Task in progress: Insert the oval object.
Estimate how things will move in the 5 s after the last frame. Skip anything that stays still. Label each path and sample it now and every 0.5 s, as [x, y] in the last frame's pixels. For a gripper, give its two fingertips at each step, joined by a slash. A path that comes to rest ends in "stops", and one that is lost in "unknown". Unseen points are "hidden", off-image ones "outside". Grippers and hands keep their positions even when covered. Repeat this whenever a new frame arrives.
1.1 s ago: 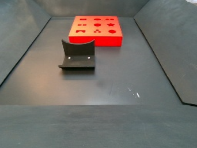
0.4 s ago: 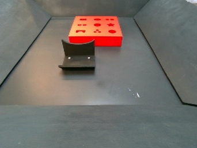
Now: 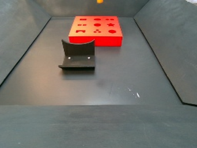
yellow oval peg: [100, 0] [100, 0] [100, 0] [98, 2] [96, 3] [95, 4] [96, 6] [97, 8] [97, 10] [97, 14] [97, 17]
robot gripper: outside outside outside outside outside [94, 1]/[95, 0] [95, 4]/[96, 3] [97, 6]/[97, 5] [97, 8]/[97, 7] [97, 12]/[97, 11] [97, 16]/[97, 14]

